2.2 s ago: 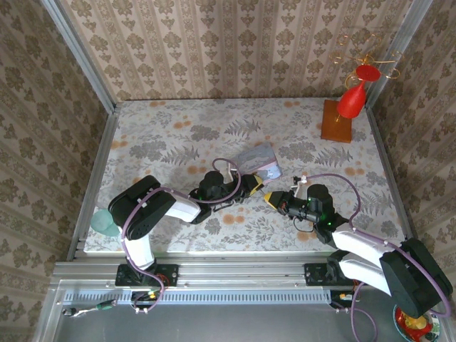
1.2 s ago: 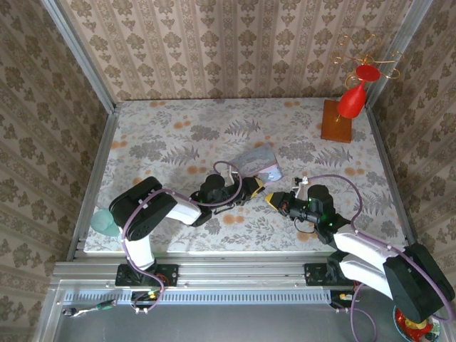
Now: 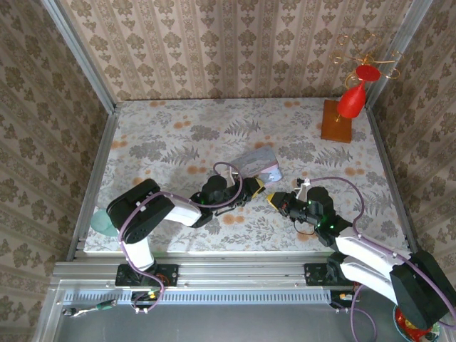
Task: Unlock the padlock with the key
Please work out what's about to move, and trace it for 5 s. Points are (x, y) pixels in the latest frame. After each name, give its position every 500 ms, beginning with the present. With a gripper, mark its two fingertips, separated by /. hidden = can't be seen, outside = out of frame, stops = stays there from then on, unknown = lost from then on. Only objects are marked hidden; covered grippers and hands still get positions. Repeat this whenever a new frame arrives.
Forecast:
light blue tin box: (257, 168) (256, 168) (256, 167) (255, 167) (254, 167) (254, 168) (256, 168) (257, 168) (259, 170) (258, 176) (253, 181)
small black padlock: (261, 188) (261, 188) (261, 188) (261, 188) (261, 187) (262, 186) (263, 187) (263, 187) (265, 188) (261, 195) (256, 197)
small silver key: (266, 195) (267, 195) (268, 195) (268, 194) (267, 194) (267, 193) (270, 192) (270, 192) (269, 192) (265, 202) (260, 207)
robot's left gripper: (263, 186)/(263, 184) (264, 185)/(264, 183) (263, 185)/(264, 184) (263, 187)/(264, 185) (262, 186)/(263, 184) (263, 184)/(264, 182) (265, 185)/(266, 183) (265, 185)/(266, 183) (267, 186)/(268, 185) (262, 194)/(263, 192) (256, 197)/(257, 195)
robot's right gripper: (269, 197)/(269, 197) (269, 196)/(269, 197) (269, 196)/(269, 196) (271, 193)/(272, 193) (270, 194)/(270, 194) (270, 193)/(270, 194) (272, 192)/(273, 193) (272, 192)/(272, 192) (272, 192)/(272, 193) (272, 196)/(281, 194) (261, 215)/(269, 207)

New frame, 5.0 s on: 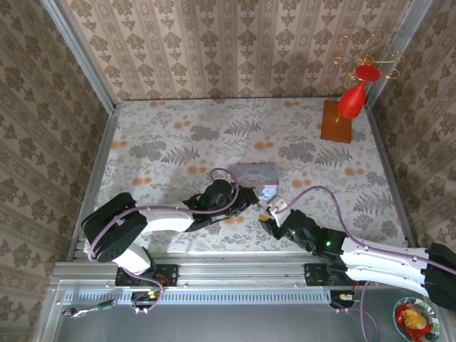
small black padlock: (256, 197) (256, 197) (255, 197) (254, 197) (247, 201) (246, 205) (245, 207) (243, 207) (242, 206) (244, 203) (247, 202)
robot's left gripper: (256, 197)/(257, 195) (255, 198)/(256, 196) (255, 197)/(256, 196) (252, 200)/(254, 198) (244, 203)/(246, 202) (232, 197)/(243, 197) (218, 177)/(233, 180) (214, 177)/(229, 179) stops
robot's right gripper: (262, 215)/(270, 207) (254, 210)/(262, 203) (257, 204)/(258, 203) (254, 208)/(256, 207) (268, 203)/(279, 202) (260, 215)/(271, 214) (249, 211)/(261, 208) (250, 206)/(261, 203) (244, 207)/(254, 204) (241, 206)/(244, 206) (248, 206)/(250, 206)

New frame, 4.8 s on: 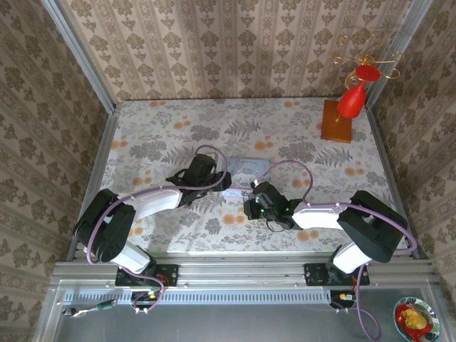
small black padlock: (246, 203) (249, 200) (253, 194) (256, 190) (257, 191) (259, 195) (259, 195) (260, 194) (262, 189) (274, 185) (280, 193)
small silver key: hidden hidden hidden hidden hidden hidden hidden (257, 205) (258, 200) (269, 196) (278, 204)
robot's left gripper: (214, 179)/(227, 178) (217, 181)/(230, 180) (222, 183)/(234, 181) (225, 185)/(237, 184) (226, 186)/(238, 185) (226, 186)/(238, 185) (226, 186)/(238, 185) (226, 186)/(238, 185) (228, 186)/(239, 185) (226, 187)/(240, 186) (202, 177)/(217, 179)
robot's right gripper: (246, 206)/(249, 206) (247, 204)/(250, 205) (252, 192)/(253, 193) (254, 188)/(256, 190) (256, 190)/(258, 192) (256, 198)/(261, 200) (257, 198)/(265, 200) (259, 196)/(261, 197) (263, 191)/(264, 192) (272, 186)/(273, 186) (283, 199)/(284, 199)

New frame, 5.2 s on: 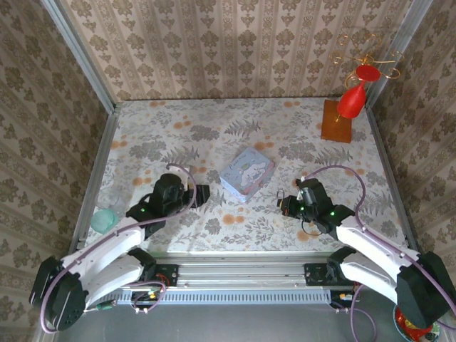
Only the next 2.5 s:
small black padlock: (280, 199) (291, 207) stops
small silver key: (279, 211) hidden hidden (298, 217) stops
robot's left gripper: (192, 185)/(207, 187) (177, 193)/(194, 193) (149, 176)/(177, 175) (137, 170)/(163, 171) (141, 161)/(166, 164) (138, 165)/(163, 166)
robot's right gripper: (283, 204)/(283, 204) (285, 205)/(295, 208) (299, 180)/(319, 183) (303, 174)/(328, 173) (305, 165)/(330, 165) (307, 158)/(332, 160)

